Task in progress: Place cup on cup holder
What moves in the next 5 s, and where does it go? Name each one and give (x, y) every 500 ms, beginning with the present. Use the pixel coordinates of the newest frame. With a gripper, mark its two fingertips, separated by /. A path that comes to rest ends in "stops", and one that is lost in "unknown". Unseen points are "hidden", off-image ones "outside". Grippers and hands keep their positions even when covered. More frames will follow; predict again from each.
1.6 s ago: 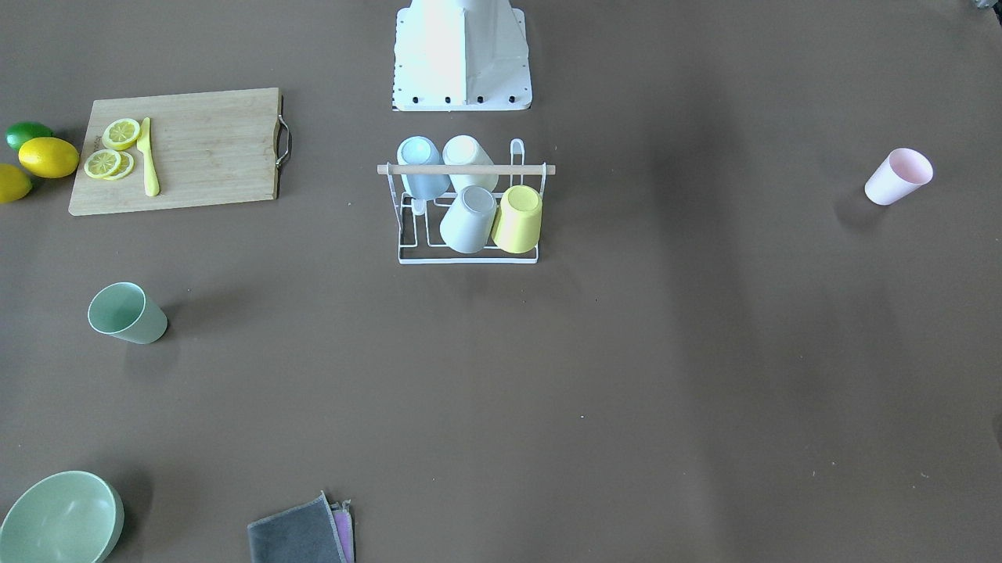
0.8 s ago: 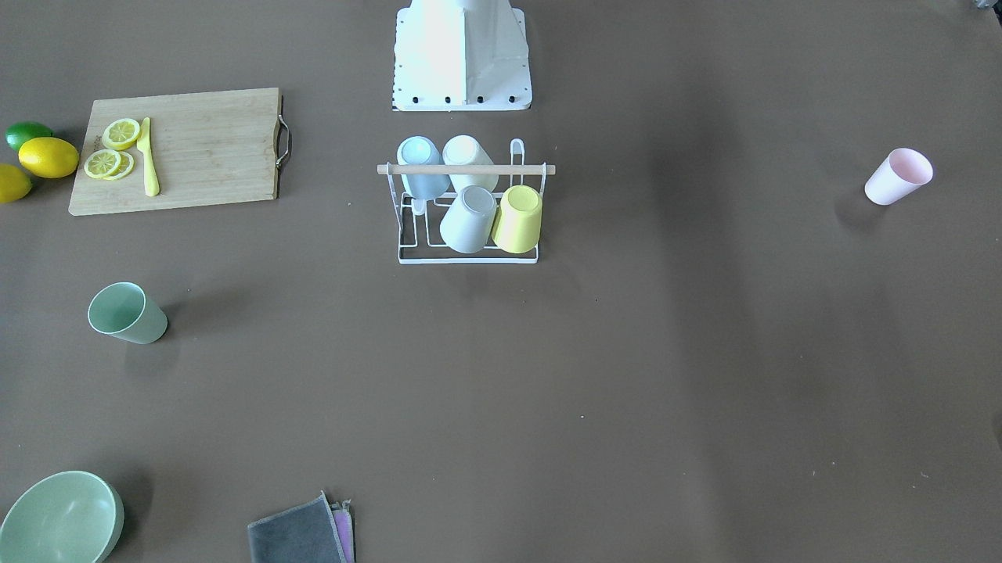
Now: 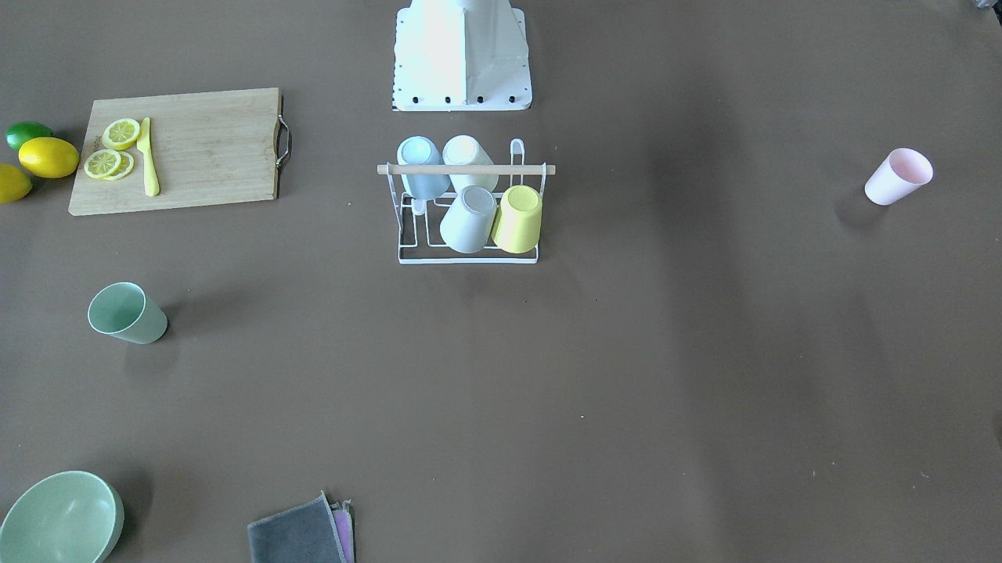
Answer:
robot's left gripper: outside outside outside outside/(985, 190) outside/(937, 202) (966, 230)/(904, 207) (911, 219)/(863, 191) (890, 203)/(854, 169) (897, 202)/(874, 161) (889, 203)/(873, 160) (893, 197)/(878, 154)
robot's right gripper: outside outside outside outside outside outside (21, 224)/outside (59, 233)/outside (65, 276)/outside (74, 298)/outside (98, 310)/(17, 338)

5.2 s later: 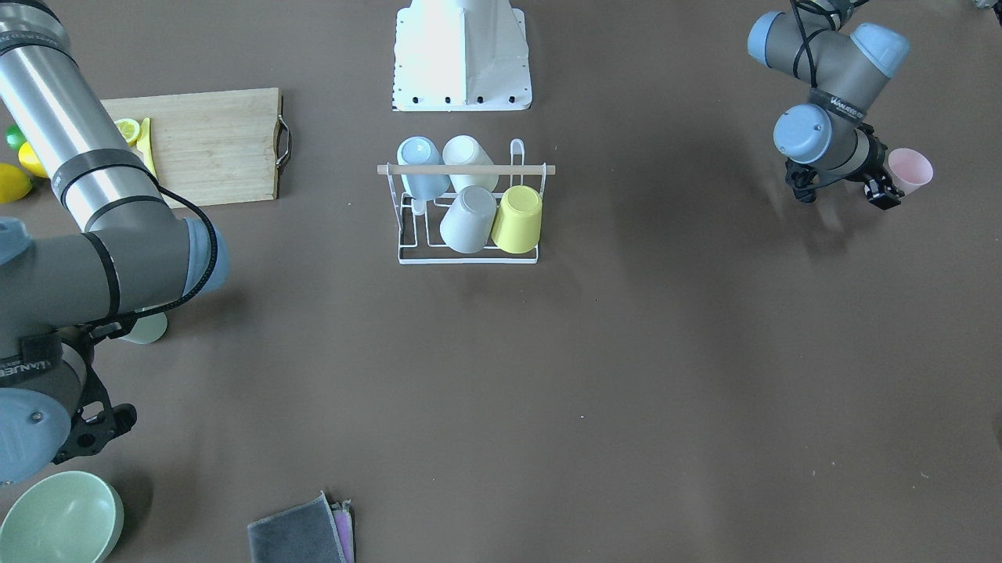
pink cup: (899, 177) (900, 174) (901, 173) (901, 173) (902, 172) (912, 169) (923, 166) (926, 179) (927, 192) (927, 204) (927, 215)
robot's left gripper: (897, 194)/(882, 151) (901, 193)/(887, 150) (907, 194)/(893, 151) (912, 194)/(897, 151) (911, 194)/(897, 153) (909, 191)/(899, 159) (932, 186)/(922, 152) (944, 200)/(930, 164) (931, 215)/(908, 182) (953, 228)/(917, 200) (949, 231)/(905, 208)
robot's right gripper: (108, 309)/(31, 340) (136, 300)/(67, 335) (141, 297)/(78, 336) (141, 300)/(81, 340) (146, 305)/(88, 345) (149, 303)/(92, 343) (158, 297)/(104, 338) (159, 295)/(107, 336) (155, 295)/(105, 337) (150, 297)/(108, 334) (145, 299)/(108, 332)

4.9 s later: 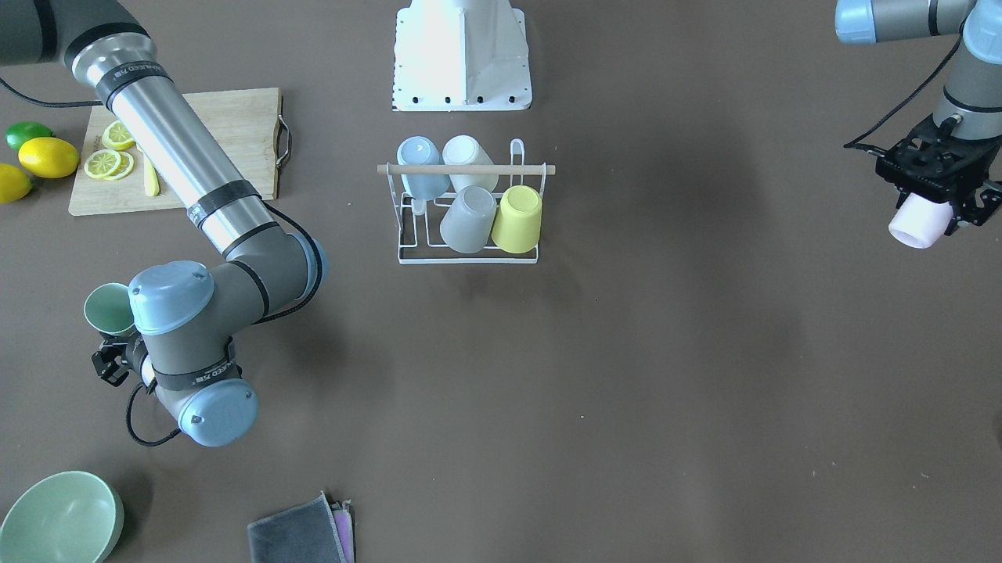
green cup: (122, 313) (108, 320) (112, 345) (125, 381) (168, 375) (221, 351) (266, 320) (311, 289) (353, 260) (392, 232) (410, 225)
pink cup: (927, 214) (928, 217) (923, 224) (914, 235) (845, 199) (752, 151) (660, 116) (567, 81) (522, 85) (508, 113) (509, 125)
robot's left gripper: (947, 232)/(904, 208) (951, 233)/(901, 212) (935, 268)/(887, 245) (928, 272)/(877, 248) (879, 240)/(829, 211) (729, 169)/(699, 135) (615, 105)/(597, 71) (540, 89)/(528, 56) (510, 111)/(498, 78) (499, 137)/(487, 105) (500, 147)/(489, 117)
robot's right gripper: (145, 299)/(108, 332) (136, 301)/(97, 335) (133, 335)/(90, 372) (140, 371)/(99, 409) (184, 350)/(139, 392) (251, 337)/(210, 381) (273, 323)/(231, 369) (310, 281)/(276, 329) (385, 240)/(356, 287) (415, 216)/(387, 262) (430, 212)/(403, 254)

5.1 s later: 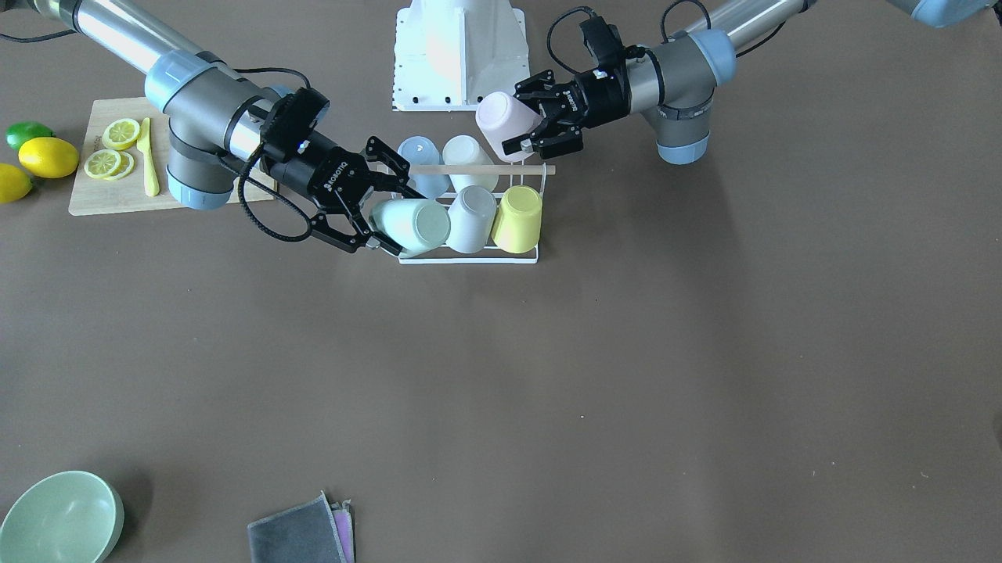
green cup: (412, 224) (423, 214) (433, 204) (422, 199) (411, 193) (408, 206) (406, 222) stops
pink cup: (509, 127) (508, 127) (507, 128) (509, 128) (510, 128) (508, 147) (506, 167) stops
robot's left gripper: (500, 149)/(489, 118) (499, 151)/(488, 121) (498, 150)/(488, 120) (499, 152)/(489, 122) (500, 150)/(490, 119) (508, 150)/(494, 109) (510, 150)/(496, 109) (519, 140)/(504, 98) (576, 162)/(551, 122) (664, 219)/(629, 182) (787, 209)/(738, 179)
robot's right gripper: (432, 212)/(405, 253) (447, 200)/(423, 239) (451, 191)/(428, 229) (439, 187)/(417, 224) (431, 182)/(409, 218) (417, 171)/(390, 214) (410, 167)/(379, 217) (360, 184)/(330, 236) (249, 221)/(215, 278) (114, 267)/(61, 307) outside

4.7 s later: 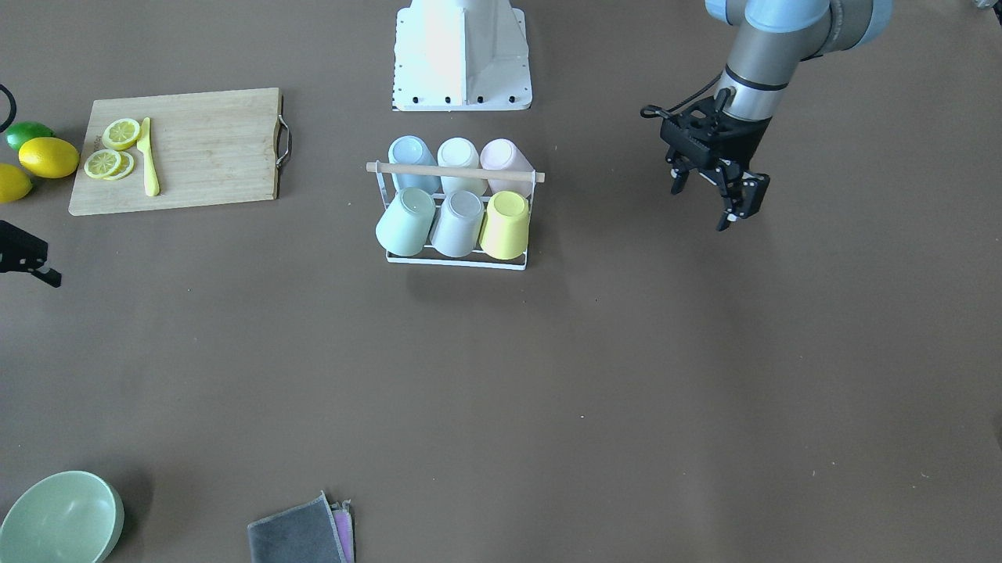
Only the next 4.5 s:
robot's left gripper: (712, 228)/(672, 194) (809, 203)/(757, 175) (909, 184)/(850, 168) outside outside outside outside outside outside outside
robot's right gripper: (60, 283)/outside outside outside outside stops

